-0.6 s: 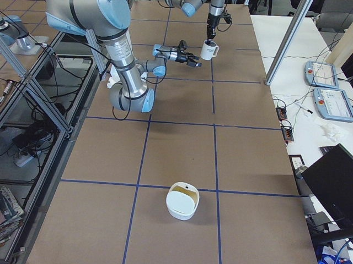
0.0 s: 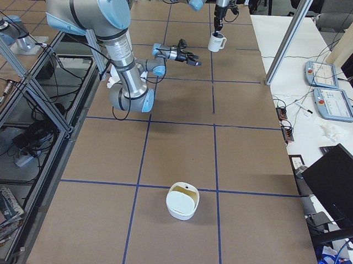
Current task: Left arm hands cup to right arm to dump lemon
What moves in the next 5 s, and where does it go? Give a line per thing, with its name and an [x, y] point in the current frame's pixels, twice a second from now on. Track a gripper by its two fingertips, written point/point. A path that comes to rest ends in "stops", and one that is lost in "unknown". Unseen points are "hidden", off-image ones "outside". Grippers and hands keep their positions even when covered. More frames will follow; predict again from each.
white mug: [217, 42] [214, 32] [211, 22] [207, 22] [203, 26] [199, 31] stops
robot's left gripper: [216, 36]/[216, 37] [221, 24]/[221, 24] [214, 15]/[214, 15] [205, 14]/[205, 15] [200, 23]/[199, 23] [198, 27]/[198, 28] [199, 24]/[198, 28] [205, 4]/[202, 10] outside outside outside
robot's right gripper: [199, 58]/[201, 64] [202, 55]/[205, 61] [214, 62]/[218, 70] [225, 73]/[229, 82] [230, 85]/[234, 97] [230, 91]/[235, 103] [232, 96]/[239, 108] [226, 118]/[233, 133] [203, 154]/[209, 172] [191, 164]/[193, 184] [186, 167]/[187, 187]

